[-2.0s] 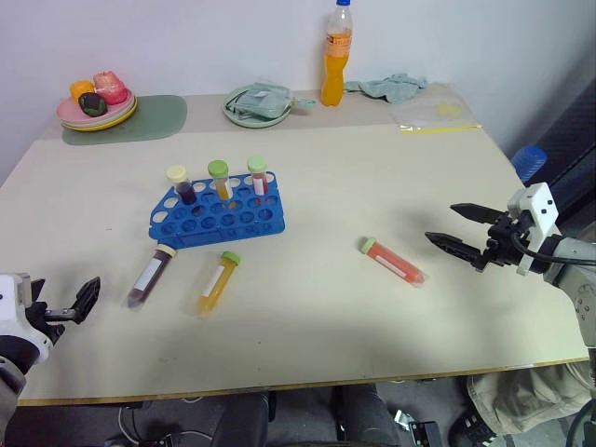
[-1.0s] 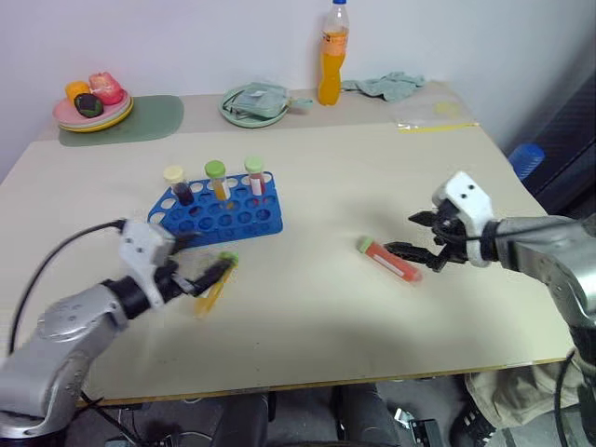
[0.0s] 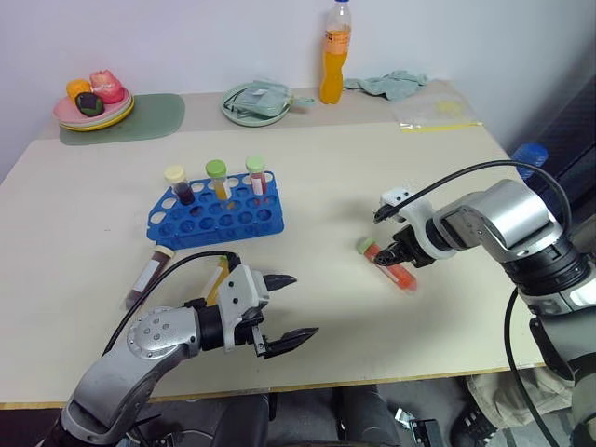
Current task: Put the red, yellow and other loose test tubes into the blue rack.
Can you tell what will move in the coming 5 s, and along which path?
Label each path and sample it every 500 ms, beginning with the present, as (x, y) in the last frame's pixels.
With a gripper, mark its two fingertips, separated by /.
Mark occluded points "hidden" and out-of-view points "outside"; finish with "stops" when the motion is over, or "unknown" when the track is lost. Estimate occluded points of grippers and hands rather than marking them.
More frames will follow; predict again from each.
red test tube with green cap: (387, 265) (294, 170) (259, 177) (248, 192) (248, 198) (252, 206) (255, 205) (264, 204) stops
yellow test tube with green cap: (217, 284) (217, 284) (209, 287) (208, 288) (208, 288) (208, 288) (209, 287) (214, 274) (204, 221) (213, 184) (223, 193)
left gripper: (297, 279)/(319, 328) (210, 245)/(244, 268) (178, 245)/(213, 266) (171, 250)/(207, 269) (168, 243)/(205, 263) (163, 229)/(201, 249) (185, 257)/(213, 280) (213, 253)/(233, 266) (195, 204)/(218, 209) (199, 170)/(223, 169) (210, 181)/(232, 177)
right gripper: (386, 248)/(374, 260) (300, 157)/(284, 167) (266, 164)/(248, 172) (253, 179)/(238, 187) (261, 171)/(241, 186) (284, 143)/(253, 172) (308, 209)/(296, 251) (306, 234)/(298, 278) (307, 233)/(295, 274) (308, 231)/(293, 269) (311, 229)/(295, 265)

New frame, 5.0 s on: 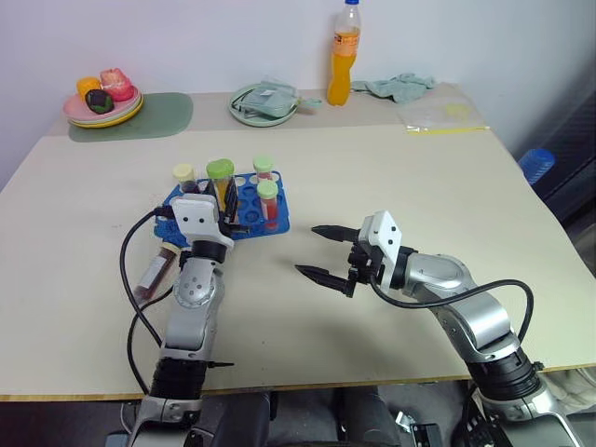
yellow test tube with green cap: (223, 193) (226, 193) (227, 207) (223, 210) (220, 210) (220, 210) (220, 210) (227, 210) stops
dark brown test tube with cream cap: (155, 274) (155, 274) (153, 275) (148, 278) (145, 278) (145, 278) (163, 275) (134, 170) (169, 190) (183, 192) (181, 199)
left gripper: (210, 181)/(232, 177) (215, 181)/(235, 177) (187, 167)/(232, 170) (118, 155)/(170, 160) (121, 251)/(152, 273) (147, 261)/(165, 271) (159, 263)/(174, 271) (117, 164)/(141, 164) (155, 185)/(176, 182) (169, 187)/(189, 184) (166, 192)/(187, 190)

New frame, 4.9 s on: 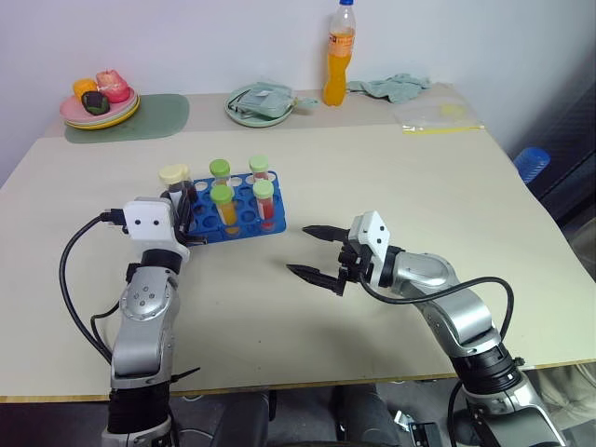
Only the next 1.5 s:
dark brown test tube with cream cap: (181, 198) (182, 201) (184, 210) (188, 212)
left gripper: (166, 192)/(185, 189) (168, 195)/(193, 196) (102, 211)/(143, 215) (83, 227)/(127, 236)
right gripper: (302, 229)/(286, 265) (301, 229)/(285, 265) (347, 214)/(330, 249) (390, 203)/(372, 235)

